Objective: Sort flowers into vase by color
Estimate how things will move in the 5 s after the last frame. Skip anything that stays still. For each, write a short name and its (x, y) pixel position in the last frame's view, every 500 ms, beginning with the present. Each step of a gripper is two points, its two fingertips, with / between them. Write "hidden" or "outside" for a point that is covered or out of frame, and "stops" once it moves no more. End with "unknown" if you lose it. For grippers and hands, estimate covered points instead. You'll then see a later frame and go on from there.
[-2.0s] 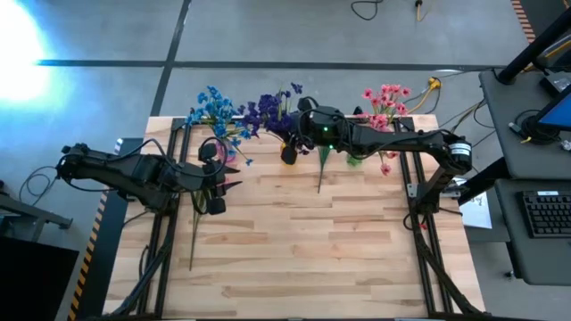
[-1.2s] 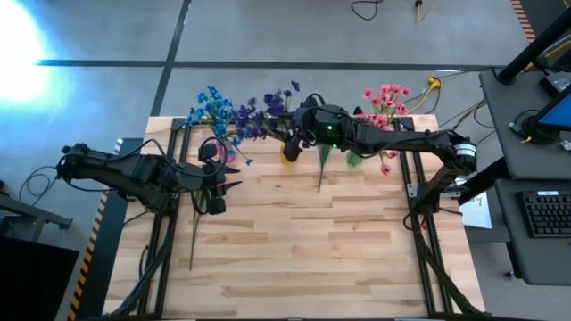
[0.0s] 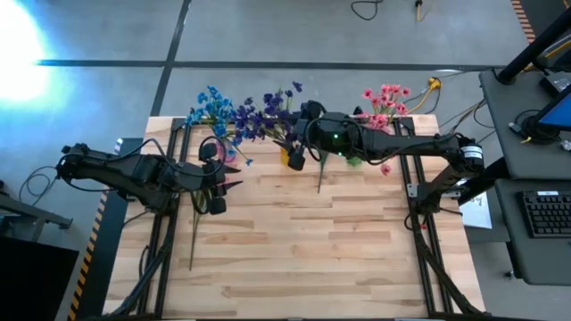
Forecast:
robot's left gripper: (241, 172)/(242, 180) (239, 151)/(242, 159) (224, 107)/(229, 117) (243, 96)/(248, 104) (261, 101)/(265, 108) (243, 94)/(247, 103) (235, 129)/(239, 138) (252, 183)/(255, 192) (262, 178)/(267, 186) (258, 160)/(267, 171) (273, 150)/(285, 160)
robot's right gripper: (274, 139)/(281, 119) (276, 145)/(282, 124) (279, 144)/(285, 123) (283, 148)/(288, 126) (284, 150)/(289, 129) (284, 152)/(289, 130) (297, 175)/(299, 152) (309, 209)/(307, 189) (317, 218)/(316, 201) stops

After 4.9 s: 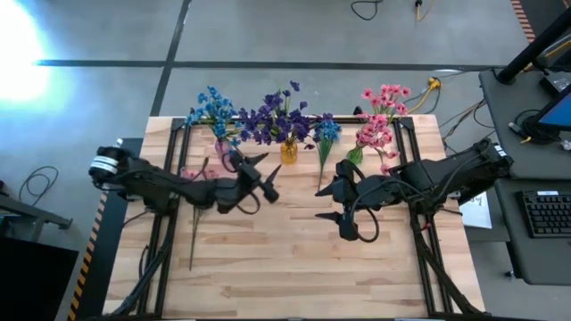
robot's left gripper: (270, 154)/(280, 165) (270, 141)/(283, 150) (270, 135)/(282, 143) (274, 134)/(283, 140) stops

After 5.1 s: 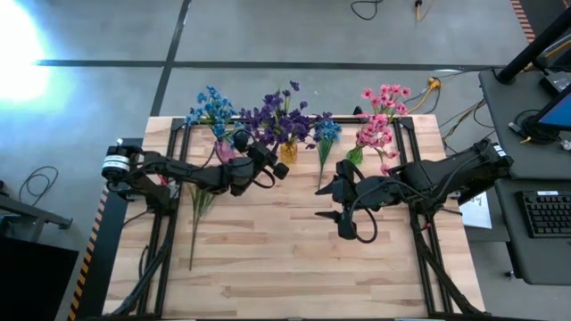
robot's left gripper: (276, 136)/(279, 139) (277, 135)/(280, 138) (282, 136)/(286, 139) (282, 136)/(286, 139) (282, 136)/(286, 139) (279, 136)/(288, 143) (277, 137)/(287, 145) (272, 143)/(282, 152) (262, 151)/(272, 161) (253, 157)/(262, 168) (251, 157)/(259, 168)

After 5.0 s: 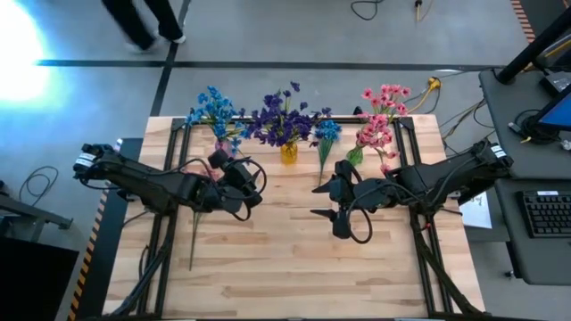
pink flower bunch: (202, 200) (202, 200) (202, 200) (202, 200) (202, 200) (202, 200) (202, 200) (203, 201) (221, 209) stops
robot's left gripper: (251, 157)/(259, 168) (248, 157)/(256, 168) (227, 155)/(235, 166) (229, 176)/(236, 188) (199, 205)/(209, 212) (193, 213)/(204, 218) (191, 216)/(202, 220) (197, 218)/(200, 220) (211, 227)/(212, 228) (210, 226)/(217, 232) (217, 217)/(226, 224)
robot's right gripper: (311, 210)/(312, 193) (310, 205)/(312, 188) (291, 192)/(295, 176) (288, 184)/(292, 168) stops

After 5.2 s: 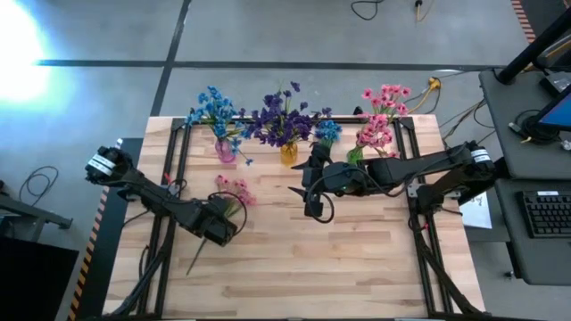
pink flower bunch: (224, 209) (233, 214) (252, 226) (275, 245) (276, 246) (273, 241) (272, 238) (277, 227) (309, 195) (365, 139) (352, 98)
robot's left gripper: (215, 215)/(223, 221) (220, 219)/(220, 219) (230, 230)/(230, 230) (259, 248)/(259, 248) (270, 242)/(270, 242) (269, 241)/(269, 241) (269, 238)/(269, 238) (269, 236)/(269, 241) (252, 215)/(255, 231) (247, 207)/(250, 221) (252, 190)/(254, 205)
robot's right gripper: (289, 186)/(291, 169) (303, 194)/(304, 176) (331, 220)/(331, 202) (357, 253)/(356, 234) (309, 263)/(312, 244) (269, 254)/(273, 235) (263, 246)/(265, 232) (263, 239)/(263, 239) (299, 198)/(299, 198) (350, 148)/(350, 148) (360, 102)/(360, 102)

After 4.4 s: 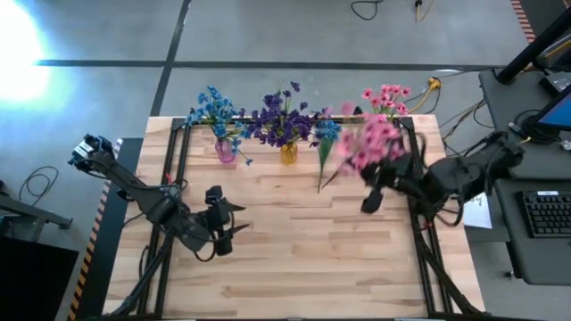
pink flower bunch: (368, 147) (355, 106) (342, 66) (337, 41) (345, 43) (353, 51) (360, 64) (362, 75) (363, 75) (361, 79) (360, 80)
robot's left gripper: (246, 209)/(249, 223) (252, 196)/(254, 211) (241, 166)/(245, 180) stops
robot's right gripper: (341, 159)/(342, 159) (362, 115)/(362, 115) (350, 57)/(351, 57) (333, 50)/(333, 50) (335, 59)/(335, 59) (347, 67)/(347, 67) (356, 83)/(356, 83) (357, 89)/(357, 89) (357, 90)/(357, 90) (356, 91)/(356, 91) (355, 94)/(355, 94)

